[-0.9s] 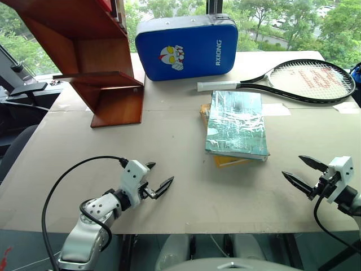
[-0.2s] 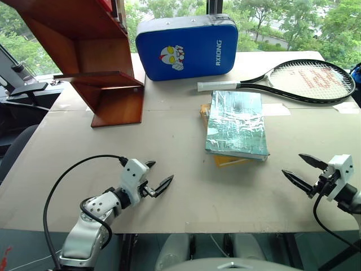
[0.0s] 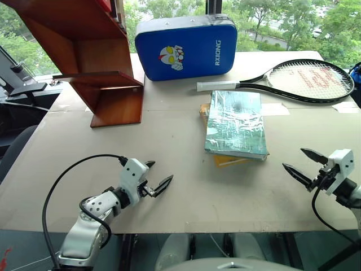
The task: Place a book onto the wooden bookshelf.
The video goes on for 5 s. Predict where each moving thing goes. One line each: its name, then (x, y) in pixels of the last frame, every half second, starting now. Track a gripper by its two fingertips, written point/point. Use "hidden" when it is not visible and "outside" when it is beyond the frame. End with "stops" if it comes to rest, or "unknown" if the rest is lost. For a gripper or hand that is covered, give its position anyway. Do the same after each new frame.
teal plastic-wrapped book: (237, 124) (234, 122) (229, 121) (213, 123) (211, 124) (213, 124) (202, 91) (187, 50) (145, 27) (113, 44) (93, 55)
left gripper: (155, 161)/(173, 175) (151, 135)/(166, 153) (152, 128)/(164, 148) (154, 133)/(166, 153) (175, 134)/(180, 150) (199, 134)/(199, 145) (185, 97)/(183, 109) (162, 55)/(160, 68) (117, 30)/(116, 43) (89, 40)/(88, 53) (61, 45)/(61, 61)
right gripper: (300, 148)/(282, 164) (293, 114)/(286, 118) (263, 98)/(259, 102) (235, 99)/(232, 102) (245, 109)/(238, 122) (265, 120)/(253, 146) (273, 105)/(263, 132) (281, 90)/(273, 117) (288, 64)/(281, 90) (287, 57)/(273, 81) (288, 56)/(272, 79)

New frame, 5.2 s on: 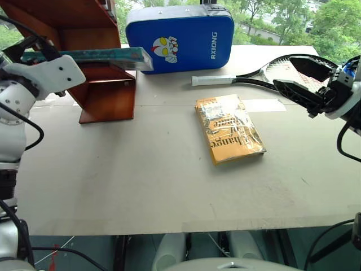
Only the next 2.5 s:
teal plastic-wrapped book: (87, 58) (95, 58) (98, 58) (97, 57) (94, 55) (93, 58)
left gripper: (50, 45)/(51, 63) (75, 52)/(85, 69) (147, 66)/(161, 72) (156, 60)/(163, 61) (144, 69)/(150, 70) (158, 117)/(166, 118)
right gripper: (289, 58)/(273, 81) (284, 71)/(269, 94) (282, 85)/(267, 107) (284, 81)/(268, 103) (284, 81)/(271, 104) (284, 111)/(269, 131)

